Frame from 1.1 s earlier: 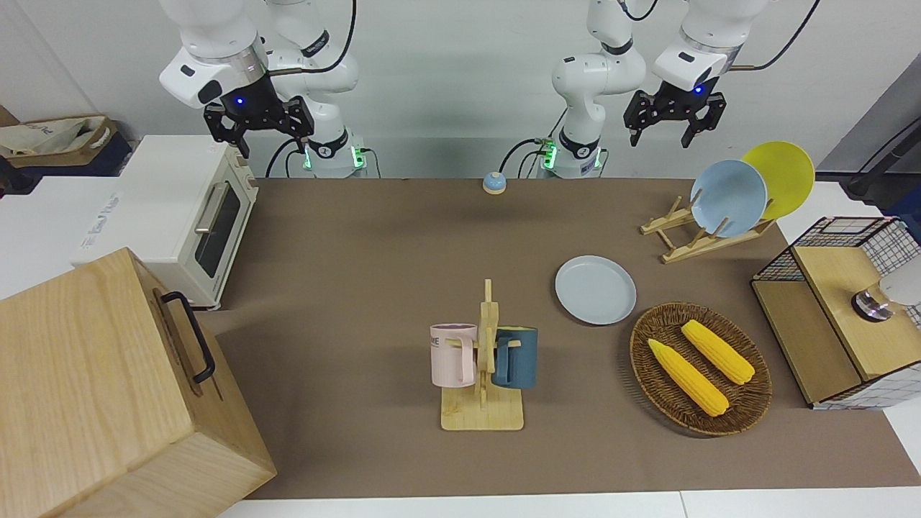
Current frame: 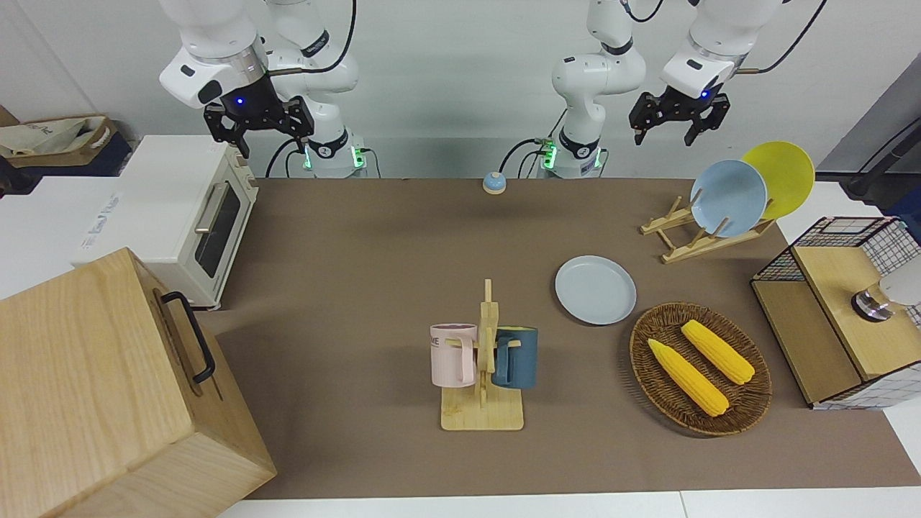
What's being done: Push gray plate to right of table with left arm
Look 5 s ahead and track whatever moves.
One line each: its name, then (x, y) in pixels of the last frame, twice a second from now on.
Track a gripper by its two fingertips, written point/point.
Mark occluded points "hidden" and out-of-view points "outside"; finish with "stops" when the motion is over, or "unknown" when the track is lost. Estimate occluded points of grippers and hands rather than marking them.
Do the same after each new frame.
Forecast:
gray plate: (596, 289) (596, 289) (596, 289) (596, 289) (596, 289) (596, 289) (596, 289) (593, 286) (590, 279) (582, 278) (568, 278)
right gripper: (638, 144)/(688, 145) (635, 155)/(682, 156) (624, 191)/(669, 193) (618, 209)/(662, 213) (610, 240)/(652, 243) (609, 271)/(648, 274) (607, 275)/(646, 278) (617, 280)/(632, 280) (622, 281)/(627, 281) (612, 281)/(618, 281) (600, 279)/(606, 279)

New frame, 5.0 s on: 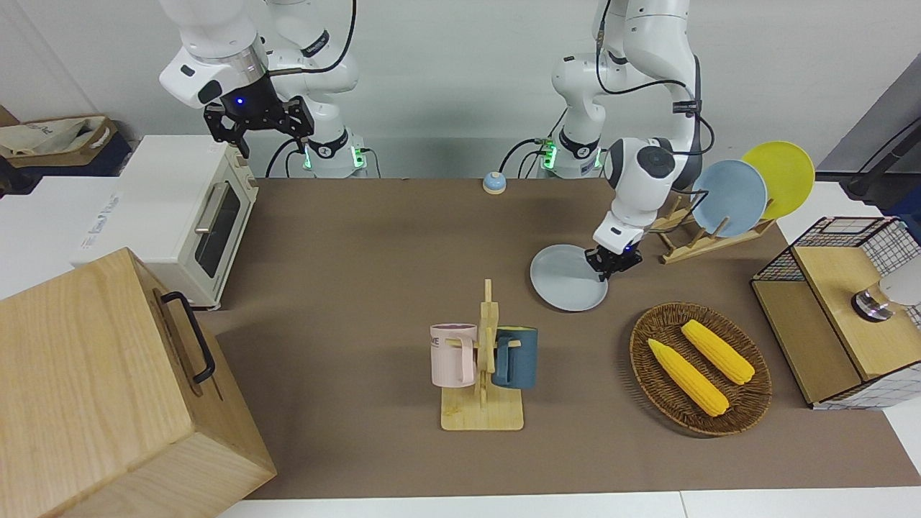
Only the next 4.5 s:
gray plate: (568, 278) (510, 271) (472, 260) (444, 260) (415, 259) (410, 259) stops
right gripper: (600, 279)/(606, 279) (541, 270)/(546, 270) (504, 259)/(508, 259) (475, 257)/(480, 257) (447, 255)/(451, 255) (439, 254)/(456, 251) (434, 253)/(465, 247) (464, 243)/(503, 238) (508, 226)/(550, 223) (560, 203)/(605, 204)

